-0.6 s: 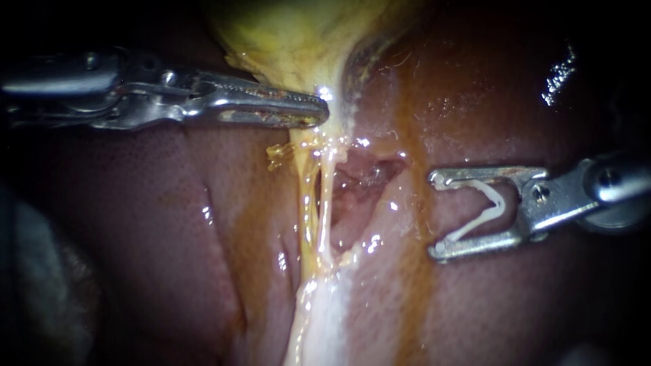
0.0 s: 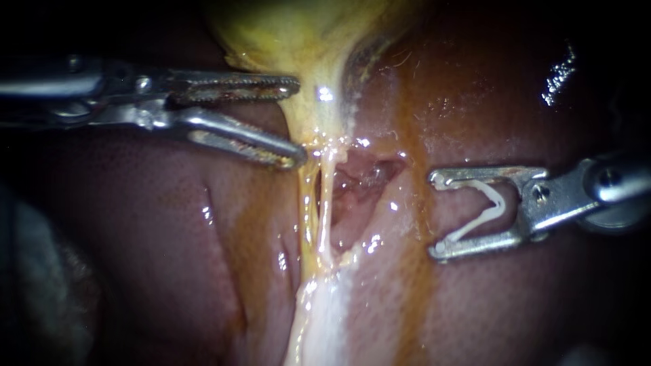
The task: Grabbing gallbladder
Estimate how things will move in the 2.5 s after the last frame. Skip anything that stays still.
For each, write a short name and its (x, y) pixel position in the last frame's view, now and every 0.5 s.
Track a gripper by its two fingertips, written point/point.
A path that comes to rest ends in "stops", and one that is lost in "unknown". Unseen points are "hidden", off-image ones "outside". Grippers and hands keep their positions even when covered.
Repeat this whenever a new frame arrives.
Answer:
yellow-green gallbladder: (313, 49) (313, 49) (314, 49) (314, 49) (306, 46) (299, 40)
left gripper: (298, 86)/(304, 158) (297, 112)/(304, 178) (299, 137)/(304, 188) (301, 153)/(302, 168) (273, 135)/(273, 149) (244, 106)/(242, 120)

